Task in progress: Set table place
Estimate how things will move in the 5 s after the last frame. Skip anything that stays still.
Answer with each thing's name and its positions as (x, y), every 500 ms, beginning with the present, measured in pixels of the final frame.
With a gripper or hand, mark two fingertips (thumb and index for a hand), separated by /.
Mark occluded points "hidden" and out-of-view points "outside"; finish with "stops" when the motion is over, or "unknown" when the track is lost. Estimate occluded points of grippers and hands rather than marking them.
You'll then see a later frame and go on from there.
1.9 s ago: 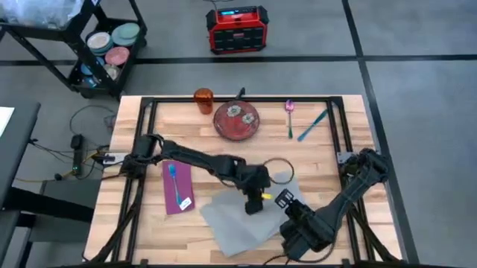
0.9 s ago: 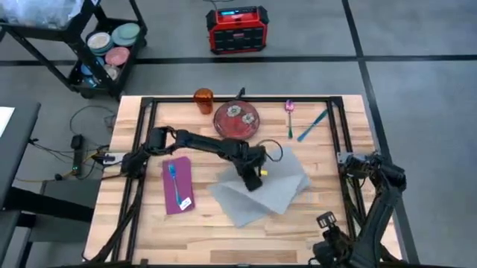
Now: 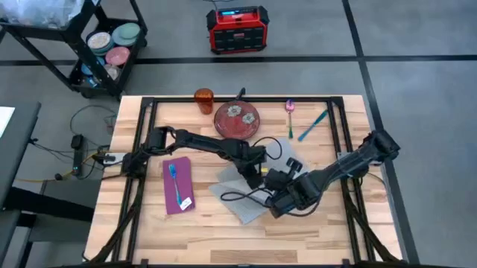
gray placemat: (258, 183) (256, 183) (258, 186) (263, 193) (265, 196) (263, 195) (263, 196) (262, 198) (261, 191) (264, 197) (267, 205)
left gripper: (253, 184)/(256, 182) (251, 184)/(254, 183) (246, 178)/(248, 177) (240, 172)/(243, 171) (240, 184)/(243, 183) (238, 186)/(241, 185) (235, 181)/(238, 180) (232, 193)/(235, 192) (227, 203)/(230, 202) (226, 207)/(229, 207) (226, 211)/(229, 210)
right gripper: (288, 168)/(297, 170) (274, 186)/(279, 188) (276, 208)/(280, 210) (295, 223)/(299, 225) (297, 215)/(301, 218) (294, 212)/(298, 214) (294, 229)/(298, 232) (297, 220)/(300, 223) (294, 207)/(298, 209) (299, 209)/(302, 212) (305, 216)/(308, 218)

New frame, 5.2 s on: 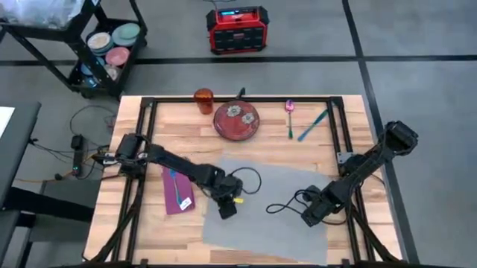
gray placemat: (268, 208) (266, 207) (263, 203) (254, 200) (247, 197) stops
left gripper: (226, 212)/(229, 211) (227, 215)/(230, 214) (225, 215)/(228, 213) (219, 212)/(222, 210) (217, 199)/(221, 197) (219, 171)/(224, 163) (210, 137)/(212, 125) (207, 133)/(209, 126) (209, 131)/(210, 128) (213, 128)/(214, 125) (212, 133)/(214, 126)
right gripper: (307, 219)/(311, 221) (304, 212)/(308, 214) (299, 203)/(302, 205) (297, 202)/(301, 204) (293, 191)/(297, 194) (285, 151)/(288, 161) (272, 116)/(284, 128) (262, 119)/(265, 121) (260, 119)/(262, 121) (260, 117)/(262, 119) (266, 110)/(262, 120)

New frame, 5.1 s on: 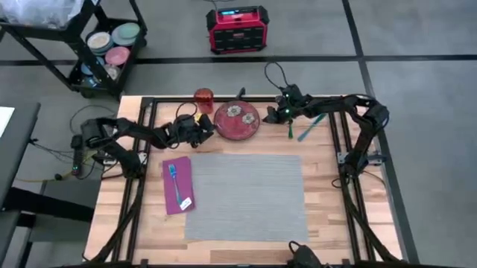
gray placemat: (247, 197) (247, 197) (247, 197) (247, 197) (247, 197) (247, 197) (247, 197) (247, 197) (247, 197) (249, 194) (253, 189)
red floral plate: (236, 121) (236, 121) (235, 120) (235, 120) (237, 120) (241, 122) (242, 133) (237, 155) (229, 186) (225, 208) (228, 203)
left gripper: (212, 135)/(214, 126) (211, 132)/(215, 124) (210, 130)/(214, 122) (212, 128)/(217, 121) (219, 127)/(223, 122) (223, 131)/(227, 126) (222, 146)/(226, 143) (218, 168)/(222, 162) (210, 191)/(215, 182) (206, 199)/(212, 188) (210, 191)/(215, 179)
right gripper: (268, 108)/(262, 121) (265, 105)/(262, 115) (258, 107)/(256, 119) (254, 108)/(253, 123) (255, 110)/(254, 124) (258, 114)/(260, 128) (260, 122)/(262, 135) (256, 146)/(259, 157) (256, 166)/(262, 176) (259, 173)/(267, 182) (257, 173)/(264, 182)

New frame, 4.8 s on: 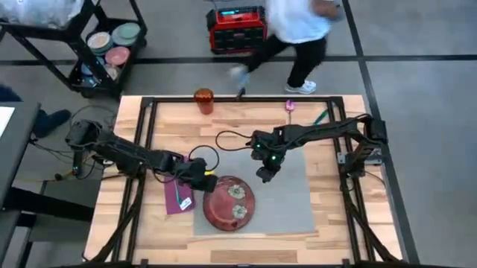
red floral plate: (229, 203) (227, 203) (227, 203) (227, 203) (227, 203) (227, 203) (227, 203) (226, 204) (227, 205) (225, 197) (231, 190)
left gripper: (212, 191)/(217, 179) (209, 193)/(214, 181) (206, 200)/(212, 188) (202, 210)/(209, 196) (192, 205)/(204, 194) (180, 193)/(195, 179) stops
right gripper: (257, 173)/(265, 182) (257, 173)/(264, 182) (258, 175)/(266, 181) (259, 179)/(271, 179) (251, 182)/(264, 179) (246, 185)/(255, 183) (242, 187)/(250, 185) (240, 188)/(246, 187) (240, 185)/(244, 184) (238, 177)/(242, 176) (242, 170)/(246, 170)
passerby's right hand: outside outside (107, 71)/(105, 79) (153, 50)/(150, 58) (205, 21)/(202, 30) (262, 37)/(259, 45) (323, 57)/(317, 64) (385, 82)/(377, 88) (460, 111)/(454, 115) outside outside

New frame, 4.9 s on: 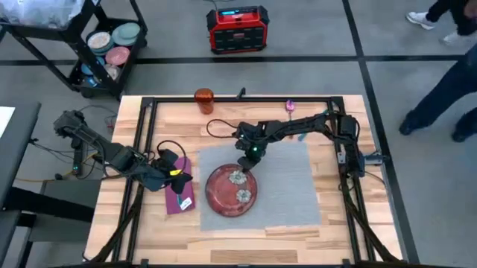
left gripper: (180, 194)/(192, 177) (180, 194)/(192, 177) (182, 188)/(193, 170) (188, 176)/(197, 158) (195, 165)/(201, 145) (197, 163)/(203, 141) (196, 166)/(203, 144) (192, 170)/(200, 147) (187, 170)/(194, 157) (183, 170)/(189, 159) (180, 170)/(188, 160)
right gripper: (242, 171)/(246, 170) (240, 165)/(245, 167) (261, 135)/(269, 142) (286, 131)/(297, 137) (304, 125)/(319, 130) (307, 120)/(323, 125) (306, 121)/(323, 126) (307, 124)/(323, 129) (310, 123)/(321, 127) (312, 119)/(321, 122) (303, 134)/(315, 136)
passerby's left hand: outside outside outside outside (448, 73)/(452, 80) (452, 52)/(455, 59) (442, 53)/(446, 60) (376, 28)/(379, 37) outside outside (225, 22)/(227, 31)

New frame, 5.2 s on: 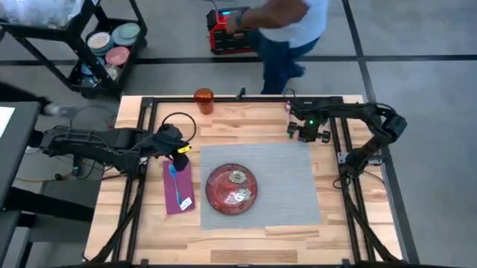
left gripper: (180, 170)/(187, 160) (183, 162)/(189, 152) (183, 162)/(189, 152) (183, 163)/(189, 153) (182, 165)/(188, 155) (182, 166)/(190, 154) (187, 162)/(202, 145) (191, 162)/(209, 147) (192, 160)/(212, 144) stops
right gripper: (300, 140)/(312, 141) (298, 133)/(309, 136) (312, 111)/(327, 116) (311, 117)/(322, 119) (309, 118)/(319, 120) (308, 117)/(319, 117) (306, 103)/(327, 101) (295, 104)/(312, 103) (304, 120)/(317, 122) (307, 124)/(319, 127) (308, 121)/(318, 123)
passerby's left hand: (225, 22)/(227, 31) (187, 45)/(192, 52) (150, 62)/(157, 69) (104, 68)/(111, 74) outside outside outside outside outside outside outside

